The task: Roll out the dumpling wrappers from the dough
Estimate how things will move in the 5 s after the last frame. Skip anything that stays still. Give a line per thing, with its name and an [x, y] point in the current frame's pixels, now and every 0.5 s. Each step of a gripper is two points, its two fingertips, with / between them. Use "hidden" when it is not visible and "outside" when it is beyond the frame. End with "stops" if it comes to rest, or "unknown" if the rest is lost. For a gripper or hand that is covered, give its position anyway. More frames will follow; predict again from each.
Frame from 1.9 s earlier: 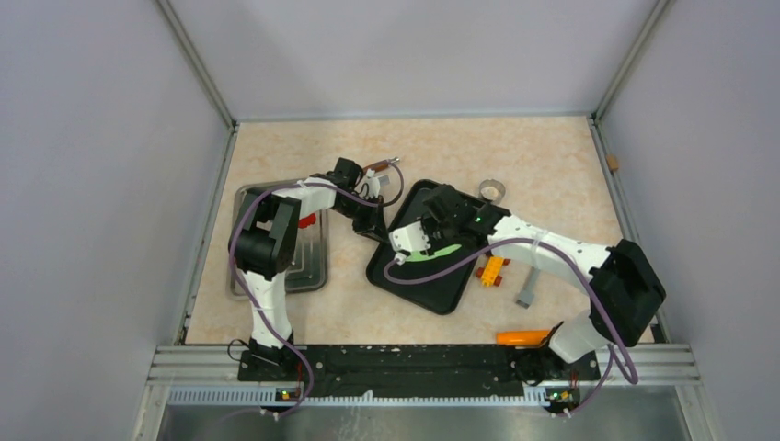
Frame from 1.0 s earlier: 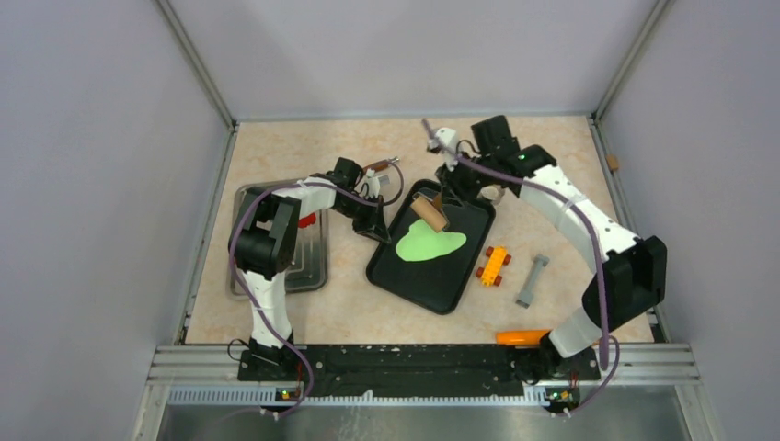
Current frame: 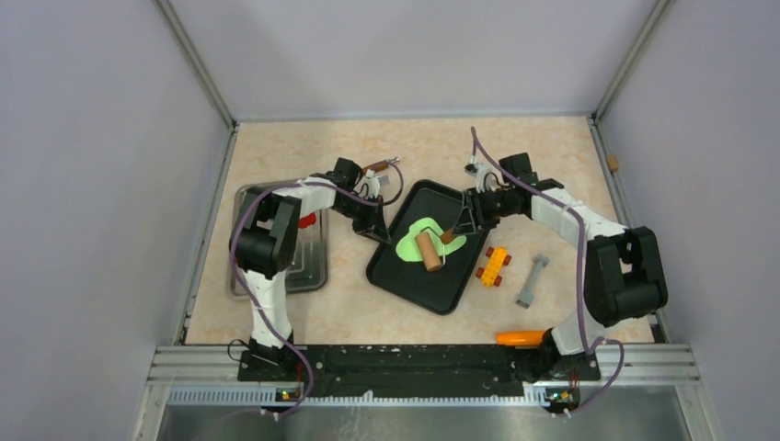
wooden hand roller: [438, 244] [461, 239] [473, 231] [479, 208] [462, 216] [441, 224] [426, 228] [450, 224] [472, 220] [469, 223] [451, 245]
robot's right gripper: [456, 233]/[462, 231] [482, 232]/[489, 232] [494, 227]/[501, 228] [496, 201]/[503, 201] [478, 209]/[483, 211] [458, 216]/[463, 218] [439, 220]/[444, 222] [477, 216]/[483, 218] [500, 215]/[506, 218] [487, 217]/[492, 218] [470, 237]/[475, 238]

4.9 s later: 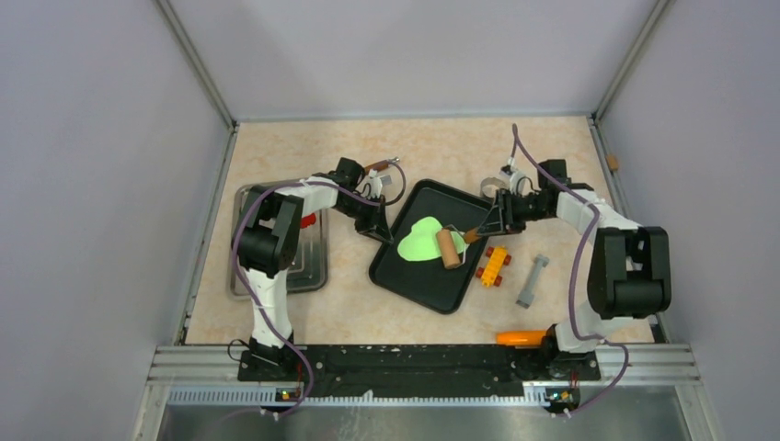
wooden hand roller: [458, 242] [432, 252] [448, 244] [465, 237] [441, 230] [448, 225] [475, 212] [439, 222] [429, 231] [450, 225] [466, 218]
robot's right gripper: [477, 233]/[482, 234] [451, 242]/[456, 242] [476, 233]/[481, 235] [486, 228]/[491, 230] [453, 216]/[459, 216] [454, 215]/[459, 215] [490, 204]/[496, 204] [445, 200]/[449, 199] [442, 218]/[448, 217] [470, 210]/[476, 210] [474, 199]/[480, 198]

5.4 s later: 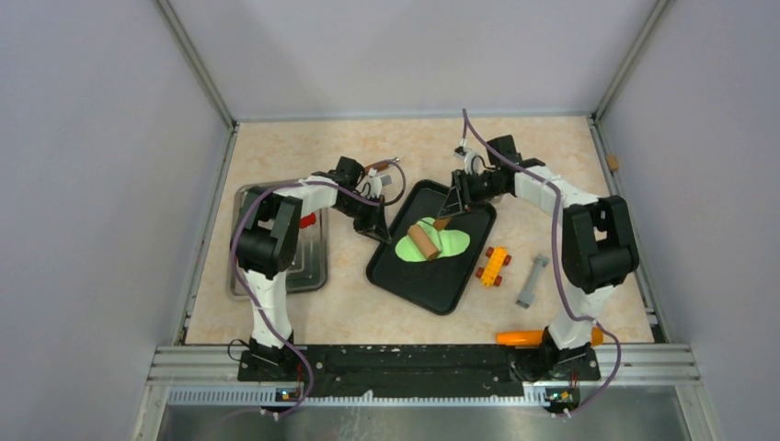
wooden hand roller: [431, 233] [450, 224] [443, 211] [438, 217] [453, 213] [433, 226] [441, 223] [445, 211] [432, 218] [427, 234] [433, 245]
robot's right gripper: [441, 215]/[446, 215] [470, 207]/[475, 208] [457, 191]/[462, 192] [447, 203]/[452, 203] [465, 198]/[470, 198] [435, 204]/[440, 204] [448, 208]/[453, 209] [466, 195]/[471, 195] [426, 215]/[427, 206] [435, 239]/[433, 230] [438, 244]/[436, 234]

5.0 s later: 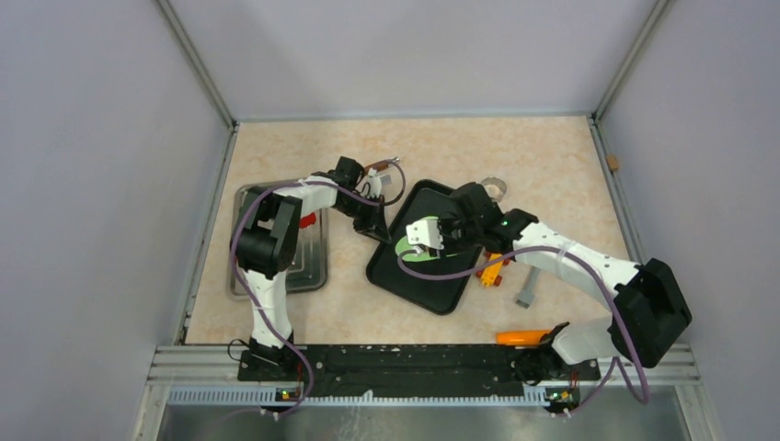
wooden hand roller: [434, 246] [435, 229] [429, 223] [420, 241] [418, 241] [419, 252] [421, 264] [457, 242] [446, 227] [444, 219] [439, 214]
robot's left gripper: [390, 241]/[390, 241] [390, 241]/[390, 241] [390, 241]/[390, 241] [390, 241]/[390, 241] [390, 241]/[390, 241] [390, 241]/[390, 241] [391, 241]/[391, 241] [385, 230]/[396, 228] [424, 188]/[431, 210] [441, 196]/[449, 217] [457, 202]/[460, 211]
robot's right gripper: [438, 244]/[436, 234] [436, 226]/[435, 217] [432, 224]/[432, 214] [423, 246]/[422, 237] [415, 229]/[413, 220] [423, 247]/[420, 238] [425, 269]/[422, 260] [456, 229]/[458, 222] [458, 204]/[463, 206] [453, 194]/[456, 196] [453, 195]/[456, 198]

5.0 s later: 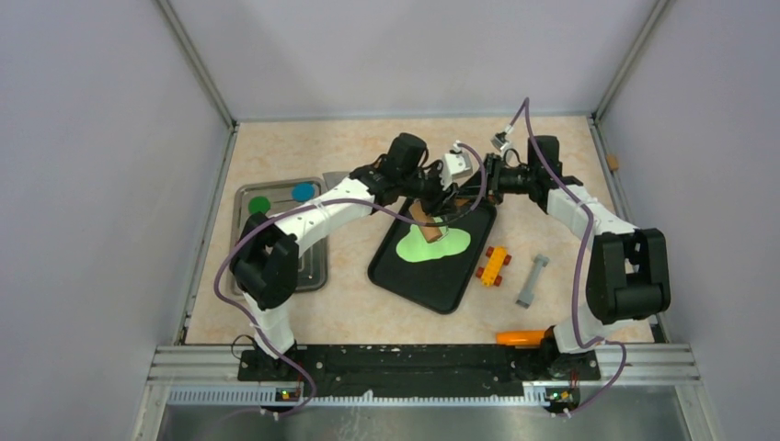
wooden hand roller: [439, 214] [433, 226] [388, 220] [373, 206] [362, 216] [360, 223] stops
metal ring cutter: [492, 190] [492, 190] [492, 190] [492, 190] [492, 190] [495, 188] [456, 206] [445, 226] [441, 234] [439, 239] [436, 240]
robot's left gripper: [457, 202]/[460, 211] [440, 217]/[442, 224] [394, 213]/[399, 218] [379, 194]/[384, 198] [366, 210]/[372, 213] [368, 195]/[379, 201] [409, 179]/[420, 183] [397, 208]/[408, 209] [386, 201]/[399, 202] [381, 201]/[395, 201] [379, 202]/[393, 203]
robot's right gripper: [453, 195]/[456, 198] [454, 189]/[461, 196] [492, 168]/[505, 167] [504, 188]/[514, 186] [503, 188]/[508, 187] [506, 186]/[506, 186] [467, 193]/[467, 193] [453, 218]/[453, 218] [450, 225]/[450, 225] [447, 230]/[447, 230] [445, 232]/[445, 232]

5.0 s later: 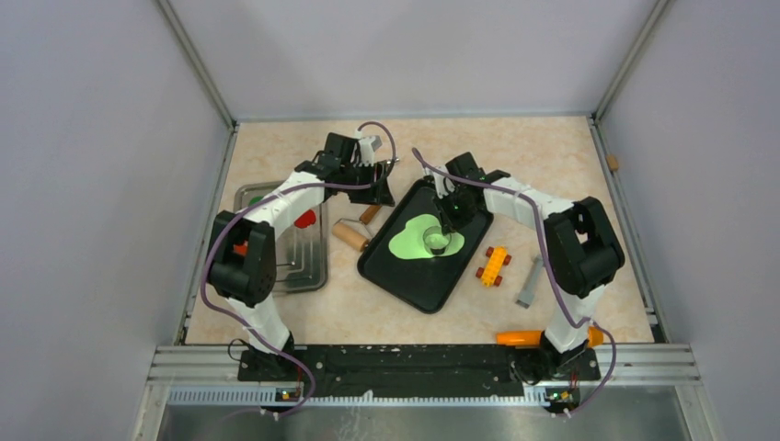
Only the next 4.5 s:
robot's left gripper: [379, 202]/[393, 203] [379, 203]/[393, 203] [379, 203]/[393, 204] [379, 203]/[393, 204] [379, 202]/[393, 203] [378, 203]/[393, 203] [390, 208]/[405, 208] [409, 226]/[418, 225] [420, 229]/[427, 229] [419, 231]/[429, 229]
robot's right gripper: [445, 232]/[445, 232] [444, 232]/[444, 232] [445, 231]/[445, 231] [443, 227]/[443, 227] [443, 227]/[443, 227] [443, 232]/[446, 230] [453, 219]/[462, 215] [446, 232]/[452, 233] stops

